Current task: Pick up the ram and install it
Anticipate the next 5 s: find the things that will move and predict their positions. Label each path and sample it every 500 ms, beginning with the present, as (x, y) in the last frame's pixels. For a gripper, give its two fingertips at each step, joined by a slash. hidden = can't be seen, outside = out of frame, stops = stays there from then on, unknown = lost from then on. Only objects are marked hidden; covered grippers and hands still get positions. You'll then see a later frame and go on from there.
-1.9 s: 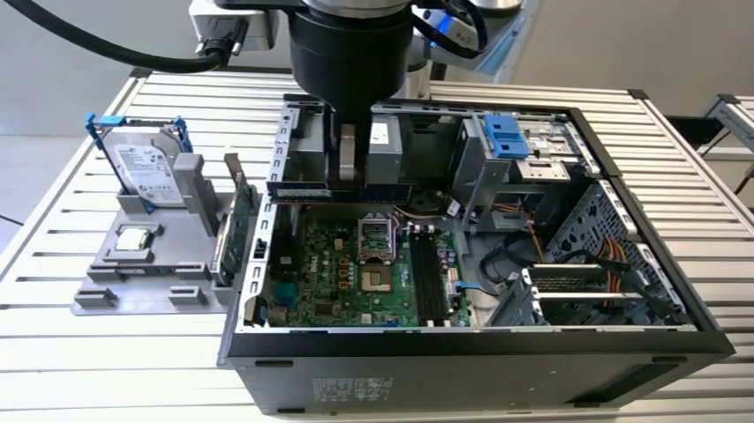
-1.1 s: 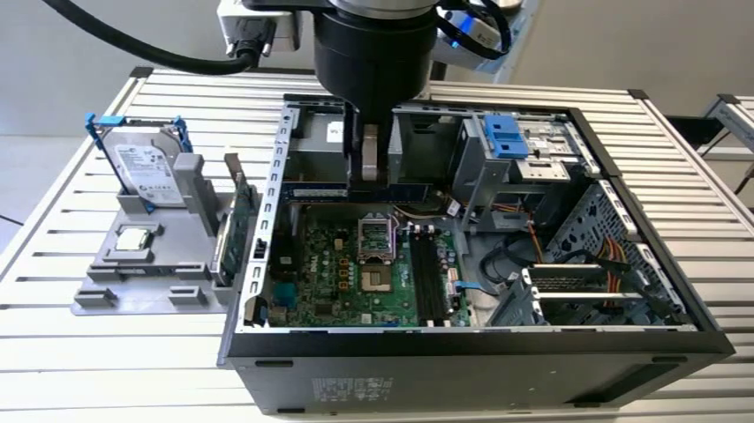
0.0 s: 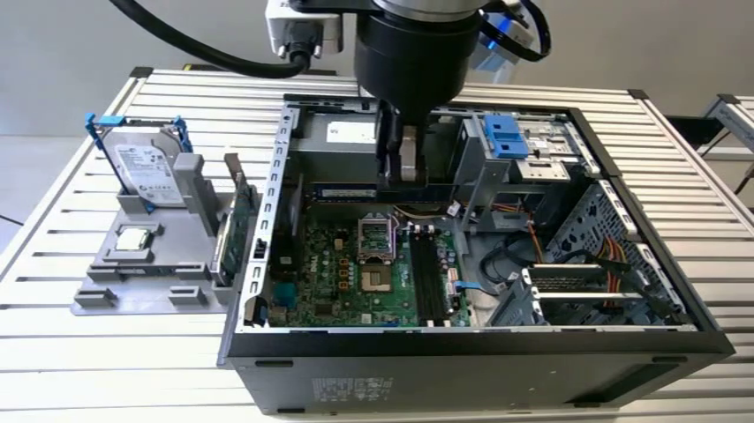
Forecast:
RAM stick: (384, 193) (394, 193) (403, 193) (410, 193) (419, 193) (428, 193) (434, 193) (441, 194) (448, 194) (457, 194) (465, 194)
gripper: (389, 196)/(389, 196) (399, 196)/(399, 196) (408, 197)/(408, 197) (417, 197)/(417, 197) (424, 197)/(424, 197) (433, 197)/(433, 197) (438, 197)/(438, 197) (442, 197)/(442, 197) (451, 197)/(451, 197) (461, 197)/(461, 197) (469, 197)/(469, 197)

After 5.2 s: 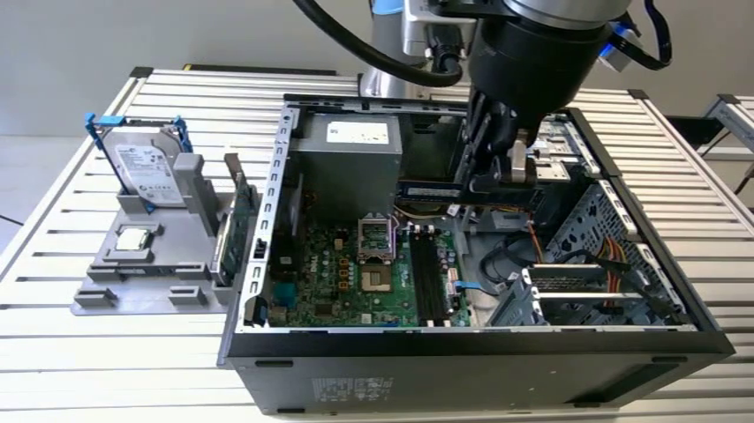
RAM stick: (468, 194) (473, 195) (476, 194) (475, 192) (475, 190) (474, 185) (472, 180) (471, 174) (469, 169) stops
gripper: (471, 197)/(471, 197) (476, 197)/(476, 197) (478, 197)/(478, 197) (478, 197)/(478, 197) (477, 193)/(477, 193) (475, 186)/(475, 186) (473, 180)/(473, 180) (471, 175)/(471, 175) (470, 172)/(470, 172) stops

